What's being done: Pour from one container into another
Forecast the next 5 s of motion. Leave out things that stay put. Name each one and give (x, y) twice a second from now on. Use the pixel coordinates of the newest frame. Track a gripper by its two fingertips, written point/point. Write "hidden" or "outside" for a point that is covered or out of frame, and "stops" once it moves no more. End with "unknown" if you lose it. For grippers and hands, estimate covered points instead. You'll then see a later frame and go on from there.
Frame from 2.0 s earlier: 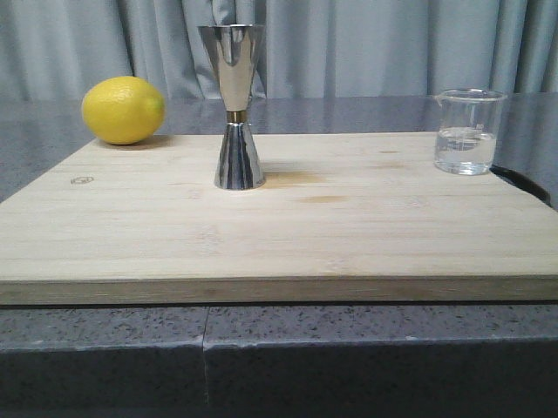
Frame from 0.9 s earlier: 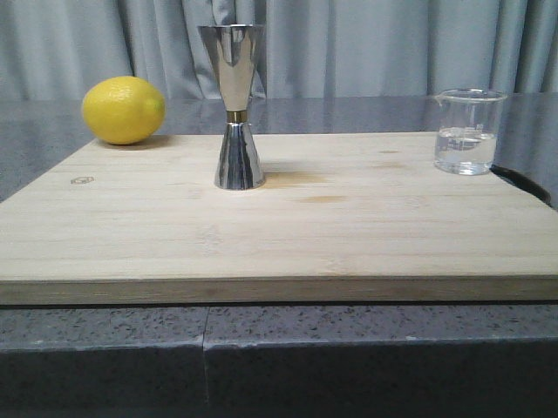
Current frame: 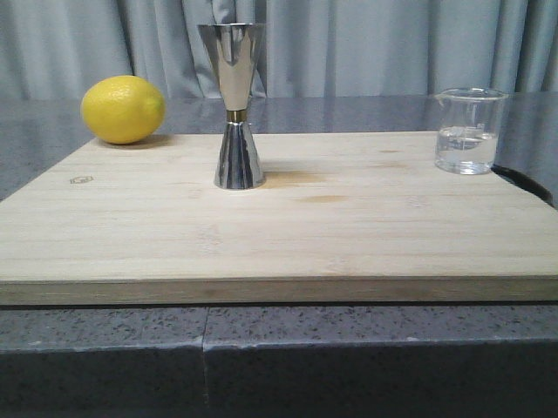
steel jigger: (236, 107) (236, 107) (236, 107) (236, 107) (236, 107) (236, 107) (236, 107) (236, 107) (242, 106) (245, 85) (250, 74)
robot's left gripper: outside outside outside (55, 61)/(119, 51) (143, 117)/(207, 117) (201, 97)/(264, 93) (240, 120)/(302, 120) (247, 120)/(298, 121) (264, 121)/(278, 121) (265, 101)/(279, 101) (280, 76)/(295, 75)
robot's right gripper: outside outside outside outside outside (533, 126)/outside (523, 104)/outside (523, 103)/outside (523, 102)/outside (502, 114)/outside (460, 144)/(515, 133)

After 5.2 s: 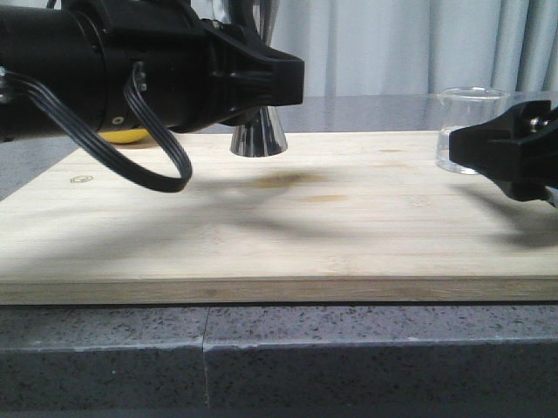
steel jigger: (252, 70) (252, 70) (252, 70) (255, 72) (263, 76) (273, 78) (289, 72) (302, 67) stops
small glass beaker: (468, 132) (468, 132) (468, 132) (471, 122) (477, 99) (482, 80) hidden hidden hidden hidden hidden
robot's left gripper: (280, 76)/(294, 75) (280, 76)/(294, 75) (280, 76)/(294, 76) (280, 77)/(294, 76) (280, 79)/(294, 78) (301, 86)/(315, 85) (312, 94)/(327, 93) (335, 69)/(351, 67) stops
robot's right gripper: (463, 146)/(519, 134) (461, 136)/(517, 125) (431, 129)/(484, 119) (431, 130)/(471, 122) (444, 133)/(484, 125) (438, 41)/(479, 34) outside outside outside outside outside

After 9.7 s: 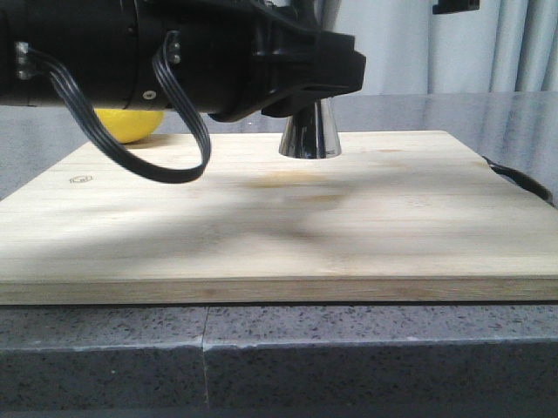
small glass beaker: hidden hidden hidden hidden hidden (439, 68) (423, 86) (410, 112) (408, 121) stops
robot's right gripper: outside outside outside outside outside (417, 28)/(454, 16) (387, 91)/(421, 81) (378, 116)/(411, 107) (375, 124)/(408, 115) (375, 123)/(408, 114) (365, 115)/(416, 102)

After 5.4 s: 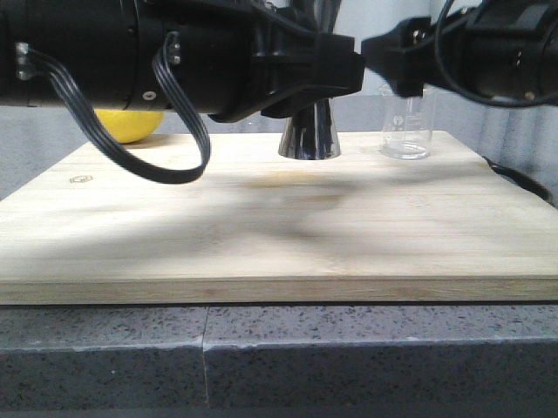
steel jigger: (308, 70) (251, 46) (209, 43) (189, 69) (175, 92) (180, 99) (185, 105) (191, 109) stops
robot's left gripper: (340, 75)/(355, 73) (279, 50)/(292, 48) (234, 55)/(245, 53) (211, 108)/(222, 106) (203, 100)/(214, 100) (216, 119)/(227, 119) (216, 118)/(227, 118) (216, 118)/(227, 118) (207, 119)/(237, 118) (191, 126)/(243, 126) (157, 114)/(210, 107)
robot's right gripper: (374, 54)/(428, 43) outside outside stops

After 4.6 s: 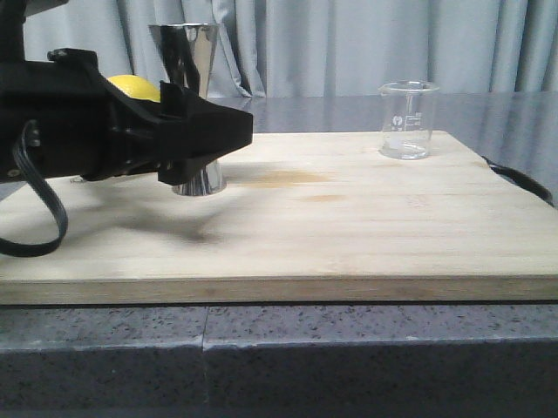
robot's left gripper: (184, 126)/(237, 127) (148, 100)/(202, 90) outside outside stops

